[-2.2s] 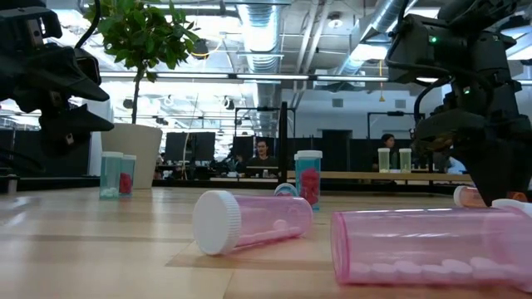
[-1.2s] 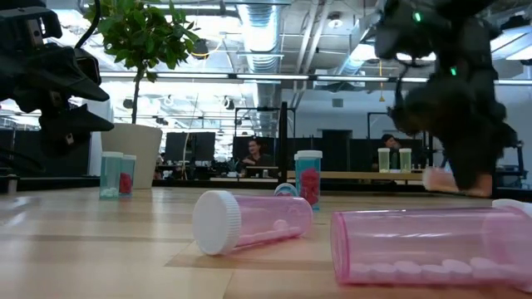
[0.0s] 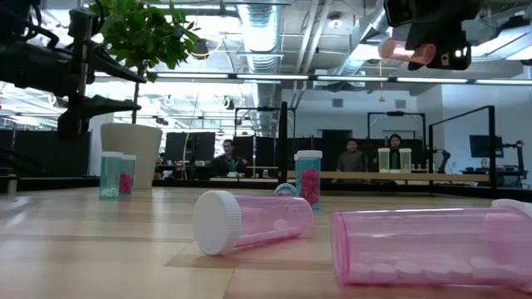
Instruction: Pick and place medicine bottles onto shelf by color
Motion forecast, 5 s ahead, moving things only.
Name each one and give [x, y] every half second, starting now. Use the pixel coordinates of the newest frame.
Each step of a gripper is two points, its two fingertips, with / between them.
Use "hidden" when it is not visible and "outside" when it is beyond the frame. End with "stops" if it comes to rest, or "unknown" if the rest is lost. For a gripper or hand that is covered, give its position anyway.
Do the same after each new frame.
orange pill bottle: [407, 51] [416, 47] [425, 42] [446, 29] [485, 7] hidden hidden [471, 7] [471, 5] [472, 2] [472, 1]
robot's left gripper: [142, 107]/[147, 85] [144, 101]/[148, 78] [152, 58]/[151, 34] [239, 6]/outside [363, 19]/outside [447, 8]/outside [446, 23]/outside [447, 31]/outside [450, 26]/outside [455, 13]/outside [454, 13]/outside
robot's right gripper: [408, 51]/[412, 68] [412, 50]/[415, 67] [430, 41]/[431, 60] [459, 25]/[456, 48] outside/[495, 16] outside outside/[494, 16] outside/[489, 32] outside/[487, 19] outside/[507, 3] outside

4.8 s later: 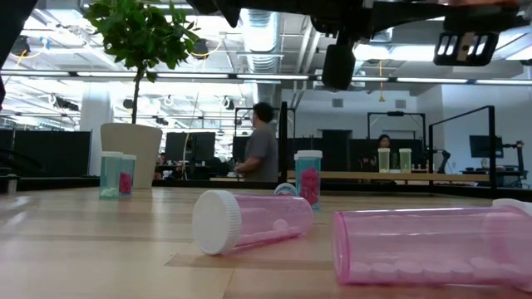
orange pill bottle: [474, 0] [471, 2] [444, 29] [315, 89] [277, 124] [267, 153] [260, 174] [263, 178] stops
robot's left gripper: [456, 8]/outside [454, 14]/outside [426, 44]/[439, 22] [290, 93]/[301, 88] [244, 137]/[253, 138] [258, 160]/[267, 160] [258, 168]/[267, 169] [258, 175]/[267, 176] [251, 174]/[273, 174] [248, 136]/[279, 128] [242, 151]/[283, 142]
robot's right gripper: outside/[518, 3] outside outside outside outside outside/[492, 0] outside/[485, 5] outside/[485, 5] outside/[485, 5] outside/[496, 3] outside

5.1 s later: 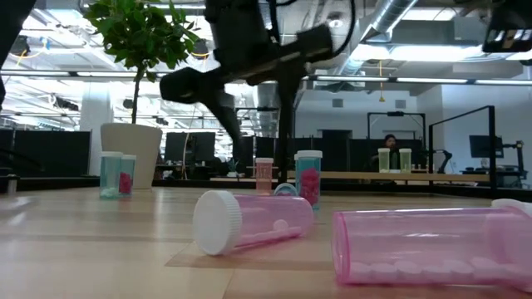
robot's left gripper: [242, 152]/[286, 141] [207, 130]/[276, 97] [223, 129]/[290, 85] [211, 190]/[290, 160] [198, 230]/[255, 224] [231, 218]/[249, 216] outside outside outside outside outside

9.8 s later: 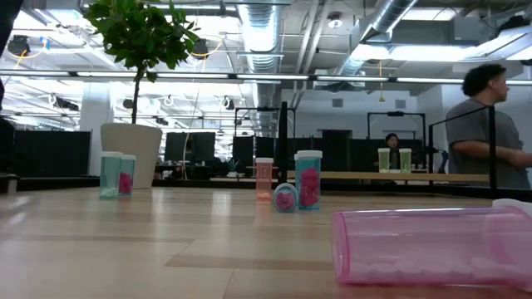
pink pill bottle: hidden hidden hidden hidden hidden [227, 68] [220, 95] [209, 139] [202, 161] [197, 174] [199, 175]
robot's left gripper: outside outside outside outside outside [236, 48]/[253, 39] [197, 104]/[211, 102] [199, 136]/[210, 136] [191, 159]/[201, 161] [186, 166]/[196, 168] [189, 166]/[202, 168]

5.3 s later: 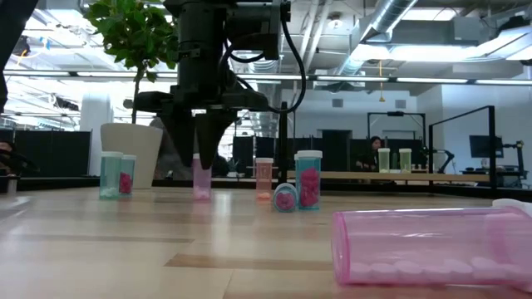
robot's left gripper: [188, 166]/[204, 168] [203, 150]/[227, 150] [235, 93]/[263, 85] [302, 23]/outside [303, 14]/outside [286, 24]/outside [278, 28]/[304, 4] stops

